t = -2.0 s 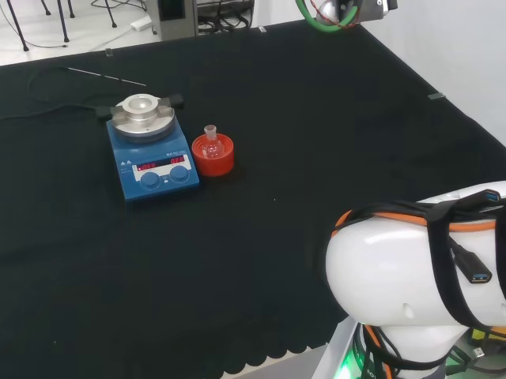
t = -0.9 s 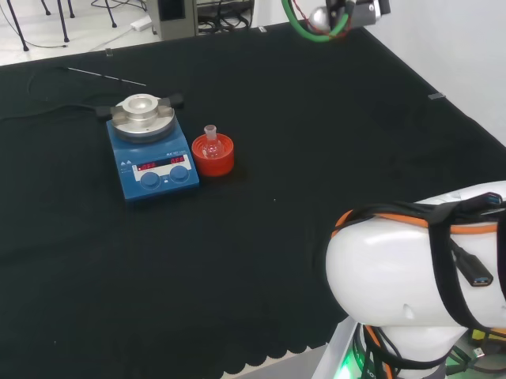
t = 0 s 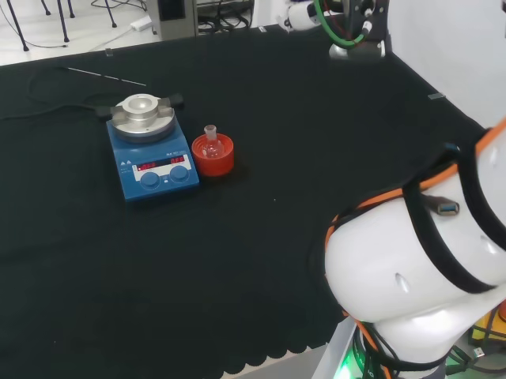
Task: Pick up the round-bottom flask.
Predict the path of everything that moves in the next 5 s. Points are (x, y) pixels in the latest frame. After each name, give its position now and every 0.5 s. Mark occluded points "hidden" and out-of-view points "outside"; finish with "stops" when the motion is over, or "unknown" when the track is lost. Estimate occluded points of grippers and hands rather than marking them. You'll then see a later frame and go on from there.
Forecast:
robot's hand: (288, 7) (279, 37) (280, 56) (290, 57) (253, 85) (238, 92) (232, 102) (228, 107) (223, 112) (217, 119) (212, 125)

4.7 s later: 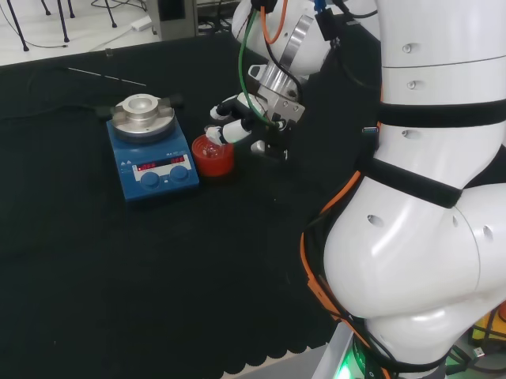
robot's hand: (214, 123) (211, 125) (209, 129) (209, 131) (210, 130) (208, 133) (208, 134) (214, 134) (213, 131) (218, 129) (222, 134)

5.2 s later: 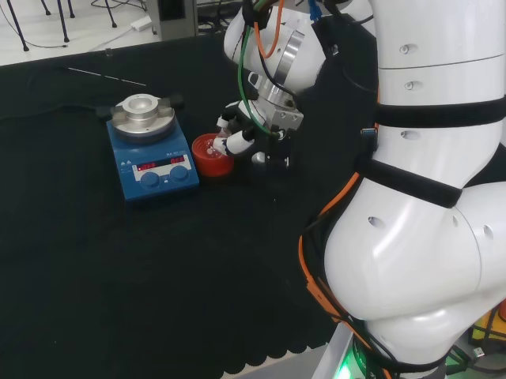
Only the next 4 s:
round-bottom glass flask: (216, 144) (216, 145) (216, 146) (216, 147) (216, 147) (216, 146) (217, 145) (216, 141) (214, 133)
robot's hand: (223, 134) (224, 132) (227, 134) (232, 133) (233, 136) (234, 138) (234, 136) (229, 128) (224, 121)

